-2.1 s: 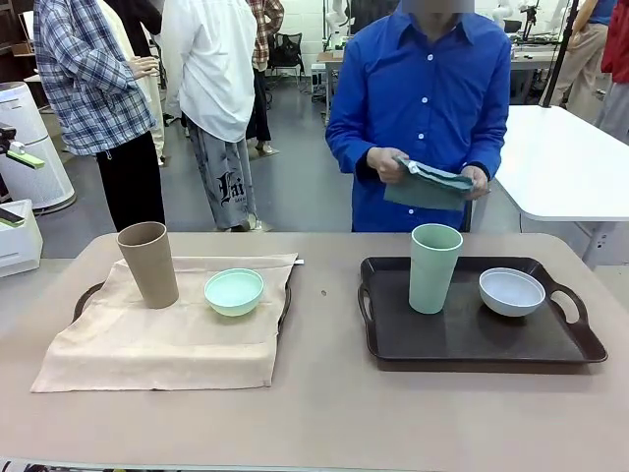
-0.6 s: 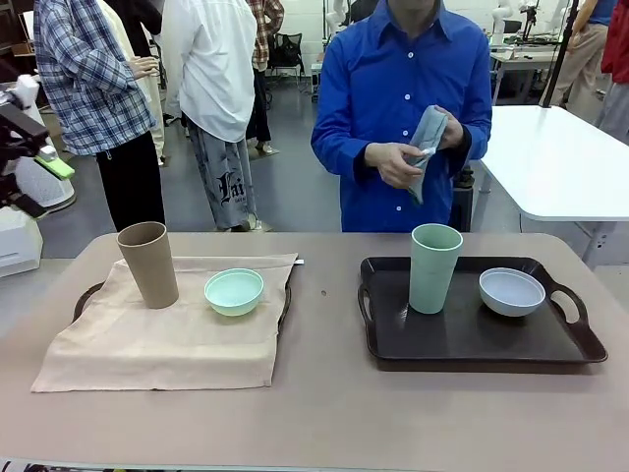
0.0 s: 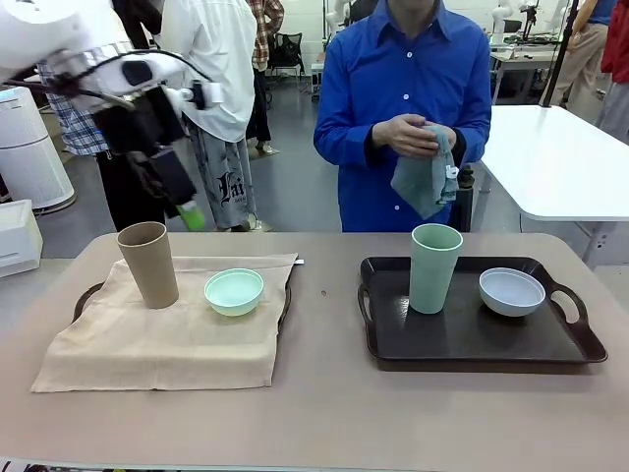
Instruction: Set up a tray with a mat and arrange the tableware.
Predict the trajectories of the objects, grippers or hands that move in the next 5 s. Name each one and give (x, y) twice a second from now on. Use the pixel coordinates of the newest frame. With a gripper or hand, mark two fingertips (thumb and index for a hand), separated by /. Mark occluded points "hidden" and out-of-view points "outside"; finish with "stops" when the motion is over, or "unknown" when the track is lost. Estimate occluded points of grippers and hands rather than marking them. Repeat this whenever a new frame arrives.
teal cloth mat: (426, 175) (427, 175) (423, 172) (416, 165) (410, 155) (414, 155) (418, 162) (417, 165) (414, 167) (416, 175) (422, 177)
hand on the left: (432, 124)/(437, 136) (432, 119)/(435, 140) (417, 125)/(434, 141) (409, 119)/(428, 129) (405, 96)/(426, 103) (409, 82)/(434, 87) (420, 94)/(444, 102) (417, 100)/(438, 108) (407, 108)/(422, 115) (409, 129)/(406, 138) (415, 130)/(414, 139)
hand on the right: (427, 127)/(432, 141) (433, 134)/(433, 147) (433, 134)/(433, 147) (432, 146)/(432, 162) (428, 175)/(426, 192) (430, 172)/(429, 189) (447, 128)/(446, 144) (449, 119)/(451, 131) (441, 127)/(446, 134) (436, 111)/(438, 119) (436, 113)/(438, 123)
robot's left gripper: (193, 225)/(173, 216) (254, 234)/(239, 222) (259, 227)/(250, 206) (347, 208)/(346, 182) (374, 224)/(377, 203) (377, 226)/(378, 207) (382, 234)/(384, 210) (374, 257)/(372, 224) (382, 250)/(376, 226) (389, 272)/(387, 253) (402, 288)/(402, 269)
robot's right gripper: outside outside/(600, 268) outside/(597, 262) (602, 250)/(545, 240) (583, 251)/(530, 240) (582, 250)/(529, 239) (574, 266)/(522, 256) (576, 272)/(524, 262) (580, 282)/(529, 270) (577, 283)/(528, 273) (563, 278)/(516, 271)

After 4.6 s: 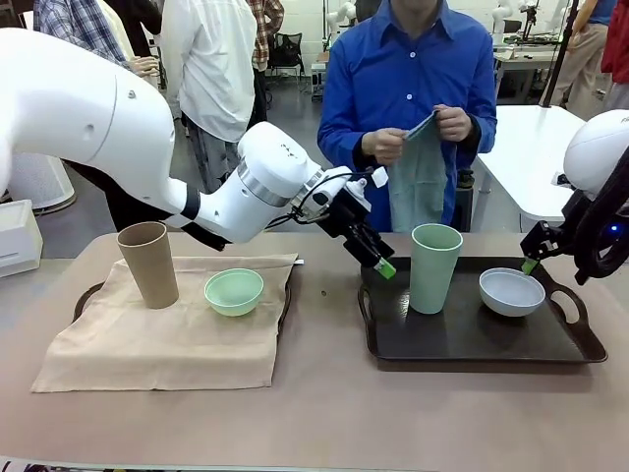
tall green cup: (433, 268) (436, 270) (439, 272) (441, 272) (442, 272) (443, 272) (444, 272) (445, 272) (445, 270) (445, 258) (451, 228)
pale blue bowl: (511, 292) (511, 292) (511, 292) (511, 292) (511, 292) (511, 292) (510, 292) (509, 291) (506, 286) (510, 276) (536, 262)
teal cloth mat: (417, 177) (423, 177) (430, 178) (433, 179) (433, 180) (433, 181) (425, 179) (414, 177) stops
hand on the left: (409, 134)/(403, 143) (417, 129)/(417, 138) (425, 125)/(431, 134) (424, 125)/(430, 135) (417, 130)/(420, 139) (411, 134)/(410, 144) (415, 132)/(410, 143) (421, 128)/(414, 139) (411, 133)/(410, 142) (400, 141)/(398, 150) (366, 155)/(364, 164)
hand on the right: (435, 107)/(436, 116) (436, 114)/(438, 124) (437, 121)/(440, 132) (442, 125)/(445, 136) (449, 126)/(454, 137) (456, 127)/(462, 138) (445, 129)/(452, 141) (426, 131)/(432, 144) (422, 134)/(428, 145) (423, 131)/(429, 141) (464, 120)/(465, 135)
robot's left gripper: (392, 275)/(391, 256) (404, 291)/(404, 272) (416, 289)/(417, 265) (426, 292)/(427, 267) (437, 295)/(439, 269) (440, 299)/(443, 272) (444, 296)/(446, 280) (446, 291)/(446, 286) (446, 291)/(447, 286) (444, 284)/(445, 262) (458, 256)/(459, 229)
robot's right gripper: (575, 282)/(527, 272) (559, 278)/(513, 271) (553, 281)/(508, 275) (551, 282)/(508, 278) (551, 283)/(508, 279) (554, 285)/(511, 281) (534, 293)/(528, 292) (532, 293)/(528, 293) (531, 292)/(529, 292) (530, 277)/(528, 277) (561, 267)/(559, 266)

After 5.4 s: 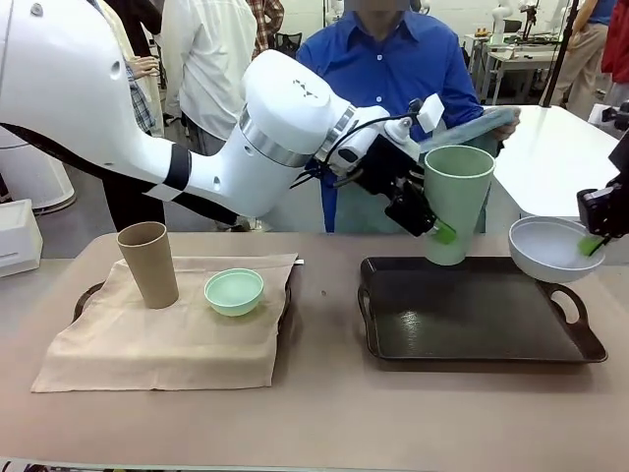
tall green cup: (455, 204) (449, 206) (450, 205) (450, 205) (450, 206) (447, 213) (438, 240) (429, 250) (432, 258) (430, 265) (428, 271)
pale blue bowl: (556, 250) (557, 251) (556, 252) (556, 252) (556, 252) (553, 256) (536, 272) (521, 281) (514, 287) (511, 292) (513, 295)
teal cloth mat: (418, 180) (450, 197) (466, 262) (485, 301) (485, 314) (485, 324) stops
hand on the left: (339, 165)/(336, 175) (332, 183)/(336, 195) (363, 256)/(364, 277) (372, 298)/(367, 317) (371, 275)/(361, 289) (367, 255)/(356, 265) (350, 243)/(347, 252) (328, 221)/(325, 232) outside outside outside
hand on the right: (497, 111)/(493, 130) (565, 144)/(556, 162) (589, 242)/(596, 263) (617, 290)/(613, 310) (574, 263)/(575, 279) (536, 240)/(544, 254) (514, 235)/(528, 247) (464, 224)/(470, 232) (465, 228)/(473, 234) (476, 229)/(483, 235) (473, 231)/(480, 236)
robot's left gripper: (454, 238)/(454, 209) (449, 240)/(449, 211) (450, 239)/(450, 209) (450, 239)/(450, 210) (450, 239)/(450, 210) (447, 243)/(448, 214) (437, 272)/(441, 245) (428, 279)/(434, 252) (429, 286)/(438, 259) (425, 293)/(436, 265) (424, 295)/(435, 265)
robot's right gripper: (589, 251)/(586, 251) (589, 253)/(587, 253) (589, 254)/(586, 254) (589, 254)/(586, 254) (589, 254)/(586, 254) (586, 258)/(584, 257) (564, 275)/(562, 275) (546, 282)/(544, 282) (538, 289)/(537, 288) (536, 293)/(533, 292) (559, 292)/(519, 290)

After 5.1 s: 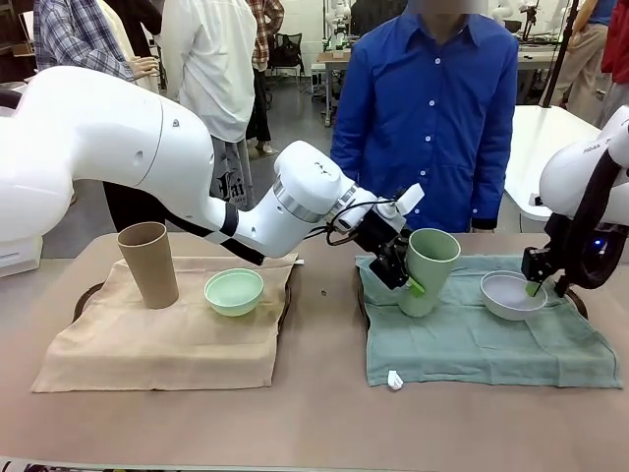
hand on the right: (473, 231)/(480, 236) (462, 228)/(469, 235) (452, 227)/(458, 233) stops
robot's left gripper: (423, 294)/(434, 266) (409, 290)/(414, 266) (381, 288)/(380, 269) (324, 258)/(308, 242) (311, 233)/(281, 218) (315, 242)/(288, 226) (315, 240)/(289, 224) (284, 185)/(257, 184) (194, 163)/(177, 182) (87, 153)/(79, 185) (59, 164)/(56, 200)
robot's right gripper: (563, 292)/(523, 290) (613, 290)/(562, 291) outside/(586, 287) outside/(614, 271) outside/(627, 253) outside/(626, 255) outside/(626, 255) outside outside outside outside

